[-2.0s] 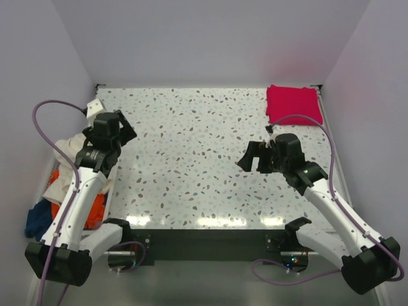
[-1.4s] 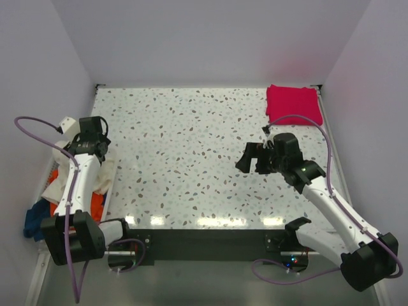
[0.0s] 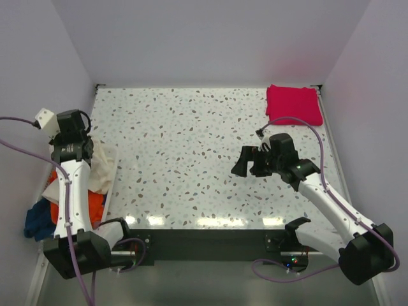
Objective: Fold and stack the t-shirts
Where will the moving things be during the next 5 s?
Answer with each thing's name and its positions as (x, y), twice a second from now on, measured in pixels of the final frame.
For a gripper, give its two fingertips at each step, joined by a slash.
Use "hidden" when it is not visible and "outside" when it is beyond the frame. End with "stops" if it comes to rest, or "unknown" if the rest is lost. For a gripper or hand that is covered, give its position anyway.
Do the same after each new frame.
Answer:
cream t-shirt: (82, 170) (94, 129) (152, 121) (196, 144) (204, 154) (204, 154) (205, 153) (209, 147) (205, 143) (203, 111) (205, 91)
robot's left gripper: (74, 143)/(74, 143) (75, 90)/(75, 90) (138, 75)/(138, 75) (170, 97)/(182, 93) (168, 154)/(179, 152) (180, 181)/(191, 180) (186, 180)/(197, 180) (181, 151)/(181, 151) (146, 115)/(146, 115) (138, 84)/(138, 84) (122, 45)/(122, 45)
robot's right gripper: (232, 171)/(249, 170) (231, 170)/(248, 169) (231, 169)/(248, 169) (235, 162)/(253, 163) (234, 170)/(249, 174) (232, 169)/(246, 174) (238, 167)/(243, 169) (251, 147)/(251, 147) (283, 121)/(283, 122) (285, 99)/(286, 99) (297, 72)/(297, 72)

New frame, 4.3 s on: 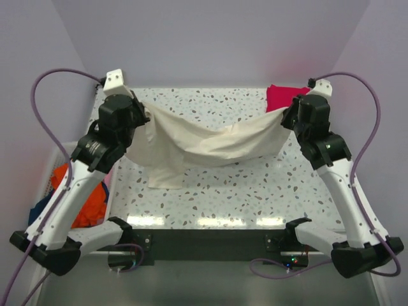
cream t-shirt: (201, 143) (206, 75) (204, 119) (203, 133) stops
robot's left gripper: (141, 105)/(141, 105) (130, 35)/(130, 35) (134, 102)/(145, 97) (137, 157)/(150, 150) (146, 190)/(156, 183) (151, 196)/(160, 191) (161, 195)/(161, 195) (160, 184)/(160, 184) (158, 186)/(158, 186) (158, 186)/(158, 186) (154, 178)/(154, 178)
robot's right gripper: (287, 111)/(287, 111) (297, 69)/(297, 69) (278, 108)/(287, 113) (270, 146)/(283, 153) (269, 150)/(282, 157) (269, 150)/(281, 157) (270, 151)/(282, 158) (278, 152)/(289, 159) (284, 155)/(291, 160) (282, 161)/(288, 165) (285, 159)/(285, 159)

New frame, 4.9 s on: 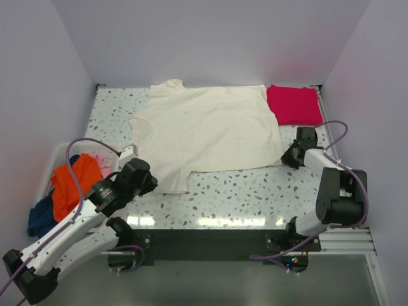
cream t-shirt: (203, 133) (203, 137) (204, 137) (205, 131) (204, 127) stops
robot's left gripper: (156, 180)/(156, 180) (149, 180)/(149, 180) (147, 175)/(147, 175) (154, 146)/(154, 146) (152, 118)/(152, 118) (157, 111)/(157, 111) (157, 112)/(157, 112) (157, 111)/(157, 111) (154, 115)/(160, 112) (139, 130)/(150, 122) (132, 159)/(140, 152)
robot's right gripper: (284, 162)/(284, 162) (290, 156)/(290, 156) (290, 160)/(290, 160) (285, 138)/(285, 138) (281, 130)/(281, 130) (281, 130)/(281, 130) (281, 130)/(281, 130) (282, 131)/(282, 131) (281, 129)/(283, 131) (279, 129)/(289, 137) (268, 143)/(278, 151)

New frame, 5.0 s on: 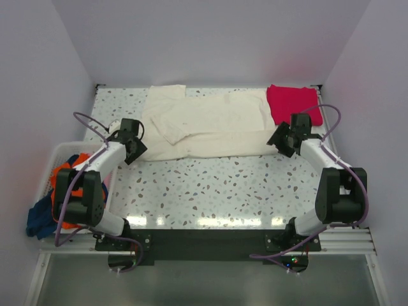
cream t-shirt: (204, 124) (204, 124) (204, 124) (204, 124) (206, 126) (208, 132) (208, 144) (207, 149) stops
robot's left gripper: (132, 159)/(140, 152) (130, 158)/(137, 152) (132, 162)/(140, 155) (135, 158)/(135, 158) (132, 153)/(132, 153) (127, 157)/(127, 157) (123, 170)/(127, 167) (132, 164)/(142, 157) (151, 161)/(161, 156) (159, 155)/(167, 150) (157, 155)/(166, 150)
robot's right gripper: (268, 143)/(278, 151) (268, 146)/(279, 153) (271, 150)/(281, 157) (276, 149)/(278, 151) (282, 149)/(282, 149) (287, 159)/(287, 159) (288, 171)/(293, 175) (278, 157)/(289, 164) (256, 150)/(267, 154) (254, 149)/(265, 152) (253, 149)/(264, 153)

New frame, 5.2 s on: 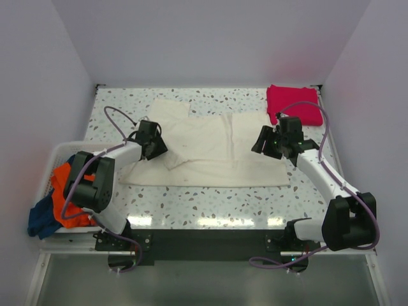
robot's left gripper: (157, 154)/(165, 150) (164, 148)/(166, 147) (171, 138)/(171, 138) (176, 131)/(176, 131) (179, 131)/(186, 129) (186, 141)/(193, 143) (186, 150)/(194, 153) (188, 152)/(189, 152) stops
robot's right gripper: (253, 149)/(263, 152) (252, 149)/(263, 152) (252, 149)/(263, 152) (256, 149)/(267, 152) (274, 148)/(285, 153) (278, 156)/(287, 161) (278, 159)/(287, 163) (279, 159)/(288, 163) (281, 162)/(286, 165) (282, 160)/(286, 162) (284, 160)/(284, 160)

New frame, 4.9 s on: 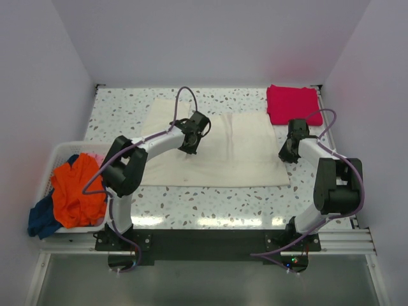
robot's left gripper: (188, 151)/(188, 151) (187, 149)/(187, 149) (183, 148)/(183, 148) (180, 148)/(180, 148) (181, 148)/(181, 148) (181, 149)/(181, 149) (181, 149)/(181, 149) (178, 149)/(178, 149) (176, 149)/(176, 149) (170, 147)/(183, 150) (173, 149)/(182, 148)
robot's right gripper: (283, 160)/(284, 160) (284, 159)/(284, 159) (284, 156)/(284, 156) (282, 152)/(286, 154) (280, 157)/(285, 160) (282, 160)/(283, 160) (283, 157)/(283, 157) (285, 154)/(285, 154) (283, 150)/(283, 150) (276, 145)/(285, 150) (255, 146)/(266, 150)

